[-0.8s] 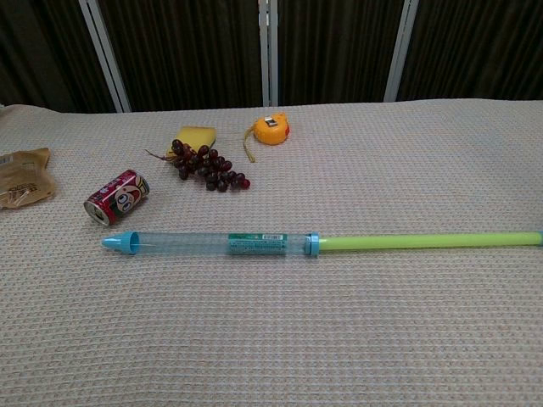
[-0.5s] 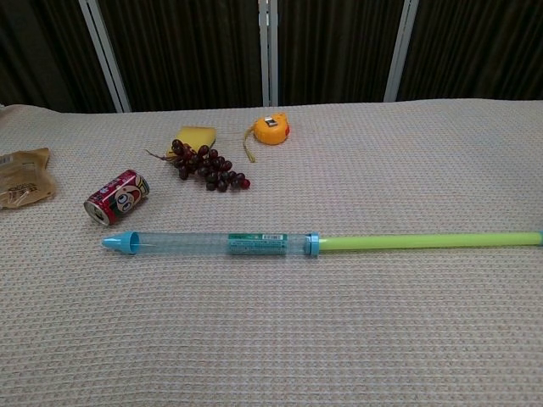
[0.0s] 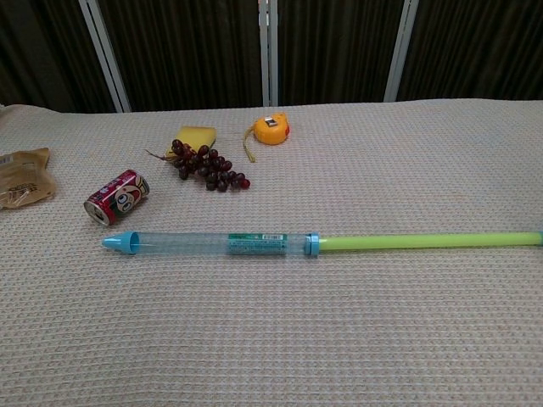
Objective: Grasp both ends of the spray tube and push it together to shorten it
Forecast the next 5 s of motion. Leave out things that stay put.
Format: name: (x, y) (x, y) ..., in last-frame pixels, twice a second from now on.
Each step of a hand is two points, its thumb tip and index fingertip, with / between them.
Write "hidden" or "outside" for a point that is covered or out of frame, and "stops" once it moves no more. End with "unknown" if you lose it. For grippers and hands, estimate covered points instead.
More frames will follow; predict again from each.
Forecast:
blue and green spray tube: (327, 243) (327, 243) (327, 243) (327, 244) (325, 245) (325, 243) (327, 241) (329, 236) (328, 229) (328, 221) (317, 220)
left robot hand: outside outside outside outside (59, 238)/(103, 170) (103, 248)/(134, 201) (146, 260)/(165, 229) (157, 258)/(172, 233) (162, 250)/(173, 228) (180, 238)/(191, 216) (193, 232)/(204, 211)
right robot hand: outside (541, 239)/(518, 210) (537, 247)/(516, 224) (533, 248)/(521, 232) (534, 245)/(526, 231) (537, 239)/(529, 225) (540, 234)/(533, 221) (541, 230)/(535, 217) (539, 226)/(532, 212) (492, 223)/(481, 208) (438, 228)/(429, 212)

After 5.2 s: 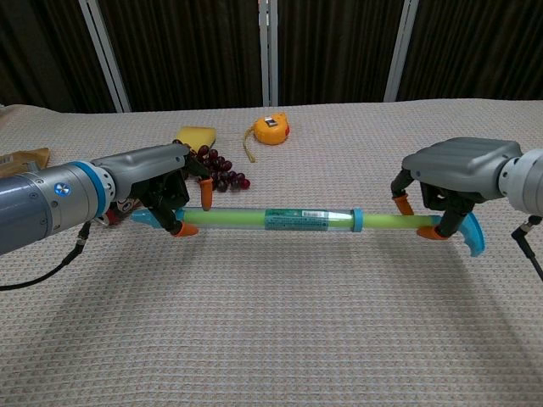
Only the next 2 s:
blue and green spray tube: (310, 220) (305, 223) (299, 228) (291, 212) (292, 211)
left robot hand: (196, 231)/(206, 209) (200, 235)/(210, 213) (192, 237)/(216, 195) (111, 187)/(137, 117) outside
right robot hand: (418, 231)/(410, 215) (403, 231)/(396, 215) (422, 247)/(367, 178) (501, 222)/(434, 134) outside

